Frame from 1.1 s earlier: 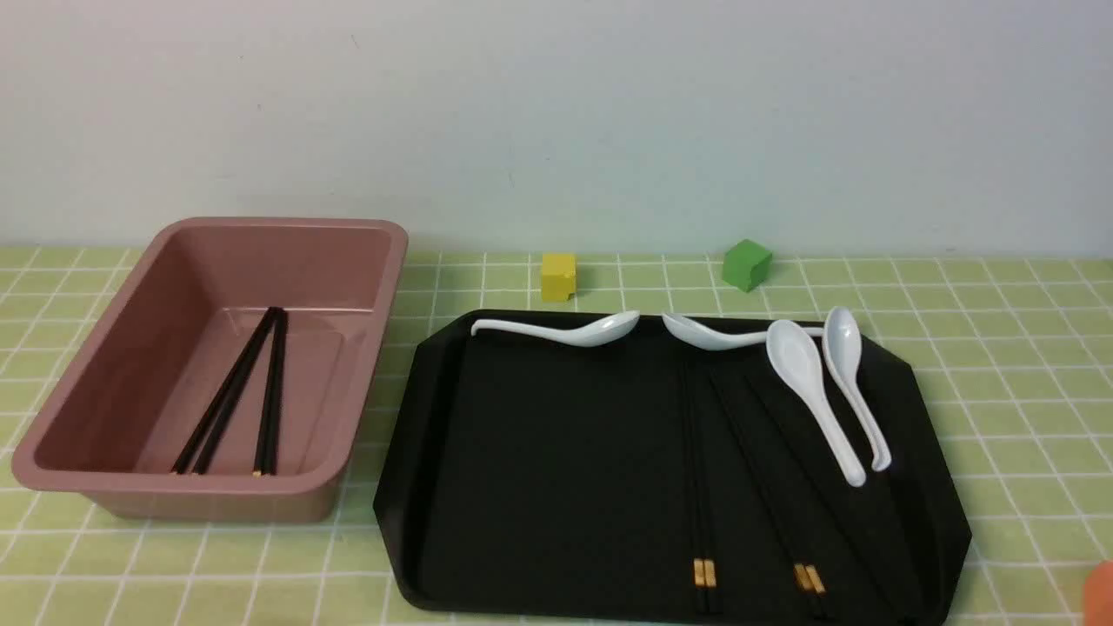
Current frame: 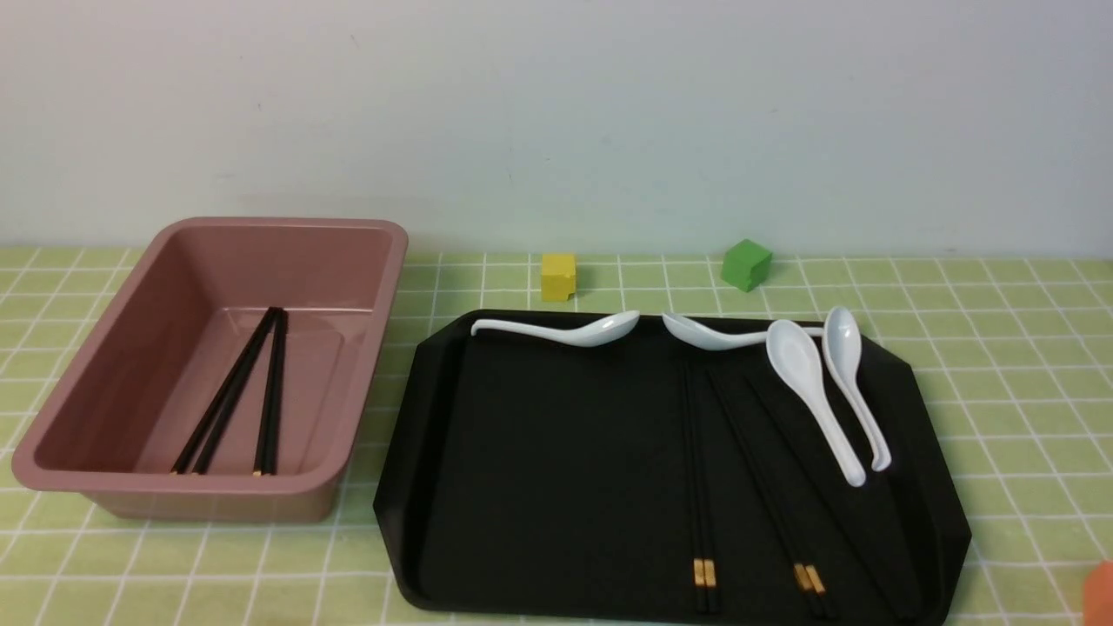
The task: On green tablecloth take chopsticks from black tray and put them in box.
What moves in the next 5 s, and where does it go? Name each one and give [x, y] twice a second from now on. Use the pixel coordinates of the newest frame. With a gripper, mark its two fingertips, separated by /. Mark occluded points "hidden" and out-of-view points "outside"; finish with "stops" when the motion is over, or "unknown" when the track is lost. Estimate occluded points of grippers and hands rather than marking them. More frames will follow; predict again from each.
black chopstick pair with gold bands: [697, 483] [697, 483] [697, 483] [697, 483] [697, 483] [697, 483] [697, 483] [697, 483] [697, 449] [535, 103] [239, 250]
robot's left gripper: outside outside outside outside [277, 578]/[277, 578] [498, 568]/[526, 564] [666, 523]/[714, 521] [677, 544]/[722, 543] [688, 530]/[707, 530] [543, 150]/[565, 145] [184, 368]/[208, 364]

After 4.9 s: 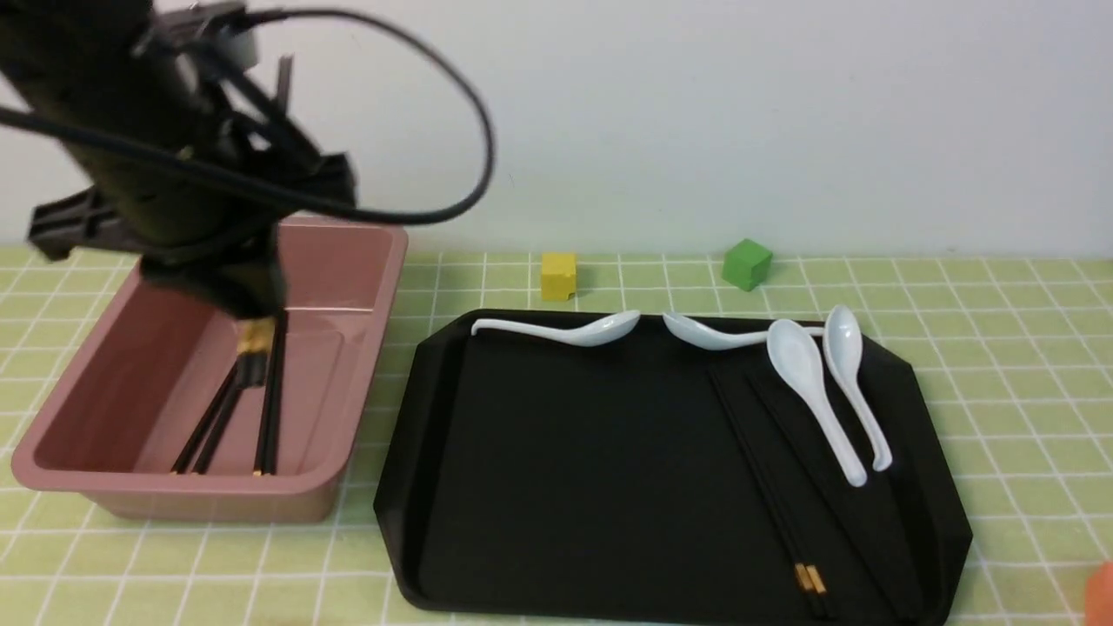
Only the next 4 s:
black chopstick pair with gold bands: [268, 221] [171, 327] [211, 376] [224, 393] stops
black chopstick pair with gold bands: [230, 393] [231, 393] [251, 393] stops
black chopstick pair with gold bands: [273, 393] [274, 393] [296, 398] stops
robot's left gripper: [245, 310]/[269, 306] [157, 394]/[179, 390] [224, 427]/[259, 421] [164, 337]/[164, 337] [13, 481]/[13, 481] outside outside outside outside

